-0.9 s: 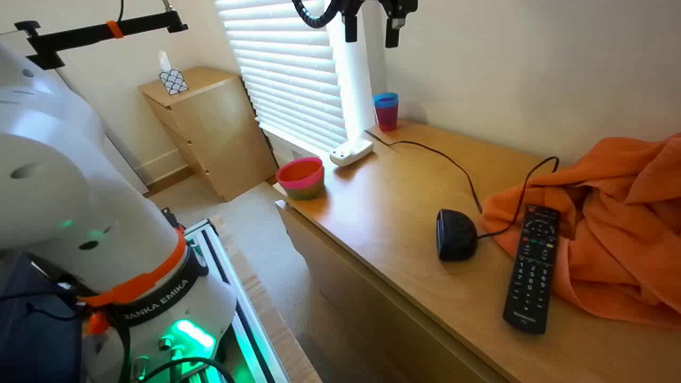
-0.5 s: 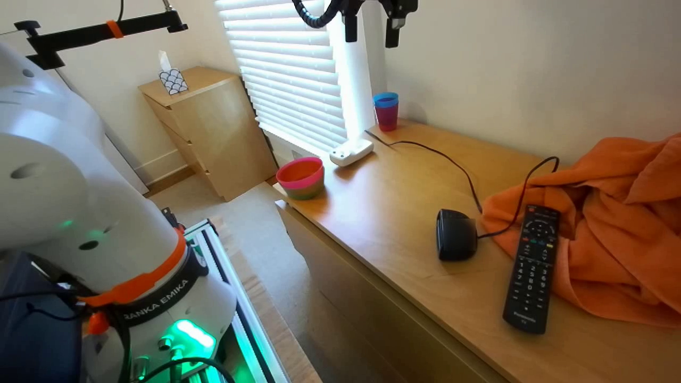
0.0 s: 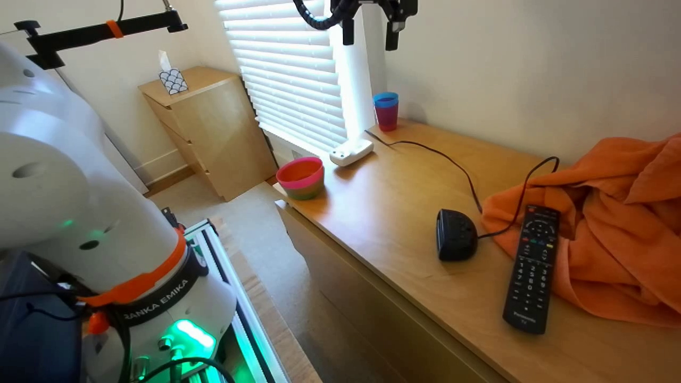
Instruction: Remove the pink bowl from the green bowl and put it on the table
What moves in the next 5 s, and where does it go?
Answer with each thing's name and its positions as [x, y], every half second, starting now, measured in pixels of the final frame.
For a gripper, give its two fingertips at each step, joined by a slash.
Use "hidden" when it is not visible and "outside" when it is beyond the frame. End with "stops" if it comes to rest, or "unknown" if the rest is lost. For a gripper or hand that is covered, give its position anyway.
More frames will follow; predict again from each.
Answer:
pink bowl: [300, 176] [300, 176] [300, 176] [300, 176] [300, 176] [300, 176] [300, 176] [300, 176] [298, 176] [301, 172] [314, 168]
gripper: [392, 50]/[351, 46] [358, 82]/[319, 76] [298, 128]/[269, 114] [291, 144]/[267, 128] [316, 153]/[289, 143] [324, 171]/[294, 161] [322, 173]/[296, 163] [313, 178]/[299, 171] [310, 180]/[304, 177] [312, 176]/[311, 176] [323, 160]/[322, 159]

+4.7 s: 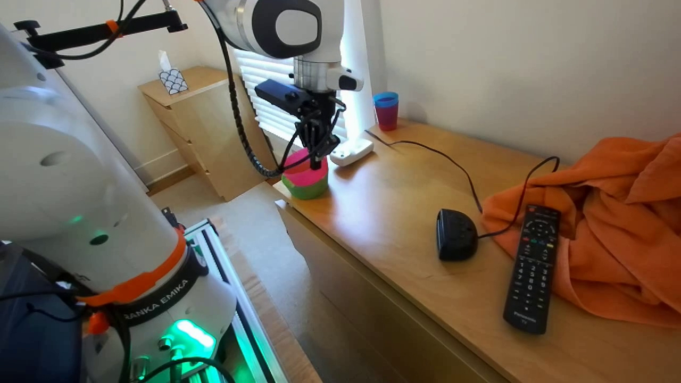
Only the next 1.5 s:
pink bowl: [304, 168] [322, 169] [340, 169] [352, 169]
gripper: [316, 169]/[316, 169] [333, 156]/[332, 155] [353, 172]/[353, 171] [360, 184]/[359, 180]

